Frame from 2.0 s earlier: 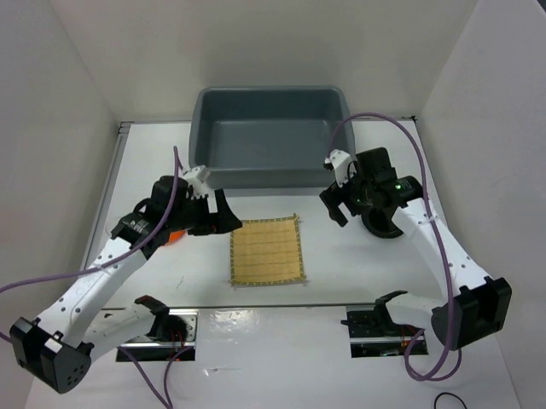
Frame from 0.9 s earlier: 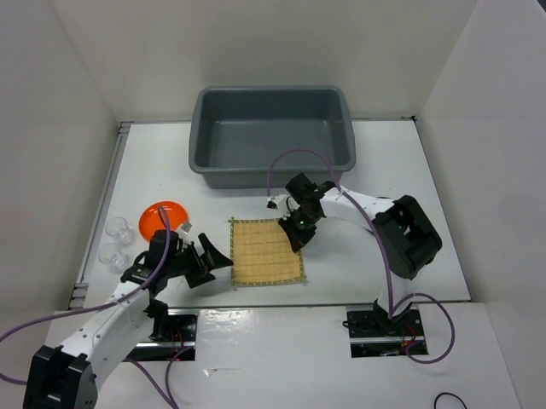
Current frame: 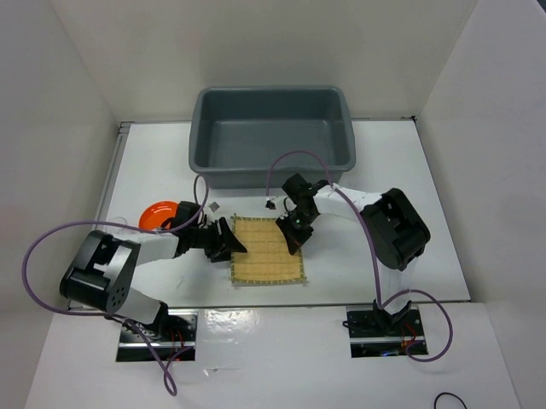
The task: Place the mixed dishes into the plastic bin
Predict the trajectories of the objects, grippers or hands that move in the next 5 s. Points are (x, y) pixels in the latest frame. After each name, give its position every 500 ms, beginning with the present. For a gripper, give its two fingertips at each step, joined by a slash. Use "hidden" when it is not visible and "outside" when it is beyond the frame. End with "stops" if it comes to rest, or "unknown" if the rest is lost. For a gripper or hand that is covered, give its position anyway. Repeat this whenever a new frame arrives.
woven bamboo mat: (268, 250) (279, 242) (274, 213) (284, 100) (297, 132) (299, 147) (299, 153) stops
black plate: hidden (385, 217) (385, 217) (385, 217) (385, 217) (385, 217) (385, 217) (385, 217) (381, 218) (364, 221) (361, 215)
robot's left gripper: (237, 257)/(247, 250) (254, 246)/(254, 246) (245, 226)/(245, 226) (256, 103)/(256, 103) (276, 133)/(276, 133) (278, 153)/(279, 152) (252, 147)/(270, 134) (266, 121)/(296, 121) (260, 194)/(290, 196) (236, 205)/(264, 199) (231, 203)/(259, 195)
robot's right gripper: (291, 253)/(291, 253) (297, 242)/(297, 242) (371, 189)/(371, 189) (381, 204)/(407, 198) (399, 218)/(430, 214) (396, 219)/(429, 215) (394, 221)/(426, 216) (405, 209)/(432, 209) (400, 221)/(420, 222) (375, 223)/(377, 224) (394, 218)/(394, 218)

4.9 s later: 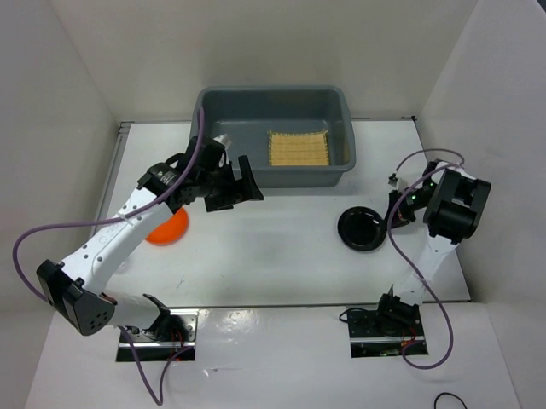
black plate: (362, 228) (357, 145) (284, 140) (298, 142) (306, 144) (304, 147) stops
orange plate: (164, 222) (164, 222) (164, 222) (164, 222) (164, 222) (164, 222) (164, 222) (164, 222) (165, 221) (174, 195) (155, 153)
robot's left gripper: (234, 205)/(262, 197) (220, 197)/(247, 186) (189, 199)/(217, 187) (181, 214)/(209, 201) (167, 215)/(193, 197) (166, 249)/(182, 225) (170, 254)/(185, 230) (158, 256)/(166, 229) (163, 246)/(168, 223) (170, 219)/(170, 219) (145, 173)/(145, 173)
robot's right gripper: (382, 229)/(382, 229) (383, 135)/(383, 135) (302, 130)/(302, 130) (314, 138)/(316, 137) (314, 146)/(329, 139) (380, 97)/(401, 89) (366, 213)/(390, 203) (375, 200)/(406, 193) (385, 206)/(420, 200) (383, 211)/(417, 204) (380, 211)/(413, 204)

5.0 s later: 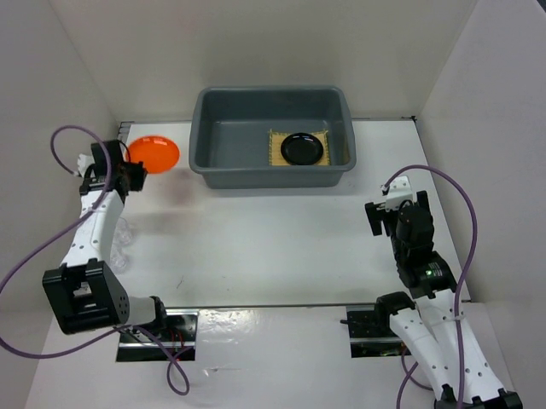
orange plate: (153, 154) (240, 112) (299, 108) (303, 142) (301, 147) stops
clear plastic cup: (120, 230) (120, 230) (120, 230) (120, 230) (120, 230) (120, 230) (120, 230) (121, 230) (123, 226) hidden (234, 151)
robot's left gripper: (145, 172)/(145, 172) (195, 91)/(195, 91) (284, 129)/(284, 129) (288, 150)/(288, 150) (263, 134)/(279, 118) (131, 173)/(155, 153) (105, 225)/(124, 202) (113, 232)/(132, 212) (132, 225)/(133, 224) (151, 85)/(153, 83) (243, 140)/(245, 140)
robot's right gripper: (380, 211)/(413, 204) (372, 213)/(405, 204) (367, 214)/(399, 203) (367, 214)/(400, 203) (366, 215)/(397, 204) (360, 216)/(391, 204) stops

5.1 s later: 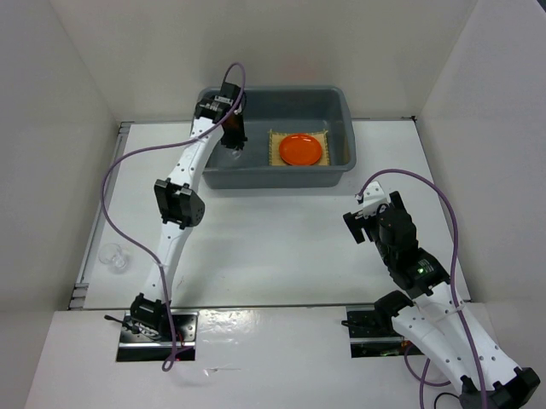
clear plastic cup: (234, 151) (235, 158) (226, 158) (218, 160) (218, 160) (218, 160) (218, 160) (218, 160) (218, 160) hidden hidden
clear plastic cup: (113, 257) (113, 257) (113, 257) hidden (113, 257) hidden hidden hidden hidden (249, 162) (249, 164)
robot's left gripper: (240, 148)/(242, 148) (244, 163)/(246, 163) (225, 141)/(250, 136) (93, 163)/(123, 144) (108, 243)/(131, 224) (106, 250)/(127, 231) (116, 251)/(133, 237) (118, 198)/(118, 198) (241, 91)/(241, 91) (254, 160)/(254, 160) (252, 165)/(260, 165)

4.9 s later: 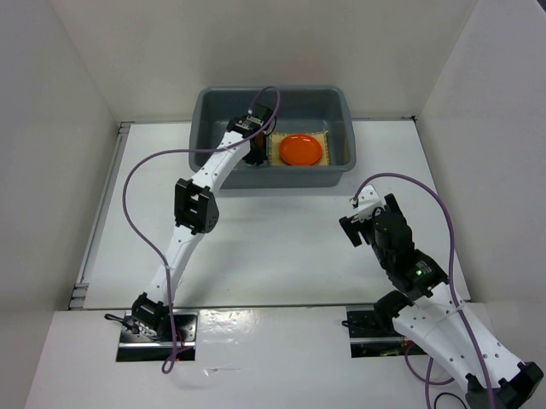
woven bamboo mat: (299, 153) (299, 153) (299, 153) (300, 152) (301, 151) (299, 155) (299, 157) (299, 173) (301, 185) (303, 195) (303, 196)
orange plate: (300, 149) (300, 149) (300, 149) (302, 149) (302, 148) (300, 152) (300, 153) (300, 169) (302, 180) (303, 191) (303, 192)
clear plastic cup: hidden hidden (218, 160) (220, 160) (220, 160) hidden hidden (216, 193) (217, 204) (217, 216) (218, 217)
clear plastic cup: (250, 164) (247, 159) (247, 159) (247, 159) (248, 159) (247, 168) (247, 170) (246, 186) (247, 201) (249, 214) (249, 215)
gray plastic bin: (272, 136) (272, 136) (272, 136) (274, 136) (275, 135) (272, 141) (272, 144) (271, 158) (272, 171) (274, 181) (274, 182)
robot's left gripper: (255, 165)/(257, 165) (243, 150)/(269, 149) (168, 109)/(193, 100) (200, 158)/(200, 158) (212, 167)/(212, 167) (214, 179)/(214, 179) (214, 180)/(214, 180) (213, 198)/(213, 198) (222, 226)/(222, 226) (182, 160)/(213, 155) (156, 175)/(186, 163)
robot's right gripper: (354, 221)/(383, 207) (354, 221)/(383, 207) (368, 214)/(368, 214) (327, 151)/(327, 151) (326, 177)/(326, 177) (324, 158)/(324, 158) (331, 160)/(331, 160) (341, 181)/(341, 181) (346, 205)/(346, 205) (280, 166)/(289, 147) (224, 185)/(228, 160)

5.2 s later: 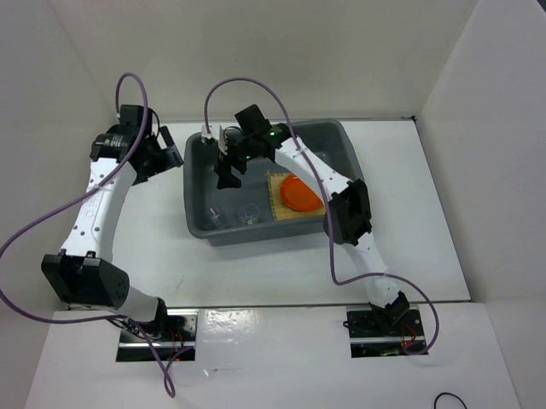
robot's left gripper: (148, 178)/(178, 165) (134, 179)/(164, 164) (149, 184)/(181, 173) (173, 199)/(208, 196) (150, 199)/(186, 188) (171, 187)/(207, 183) (209, 178)/(241, 184) (191, 172)/(225, 176) (192, 141)/(227, 146) (224, 141)/(257, 148) (149, 144)/(180, 135)
robot's right gripper: (219, 187)/(220, 163) (214, 180)/(217, 159) (232, 205)/(226, 184) (221, 224)/(211, 203) (217, 229)/(206, 209) (219, 229)/(211, 209) stops

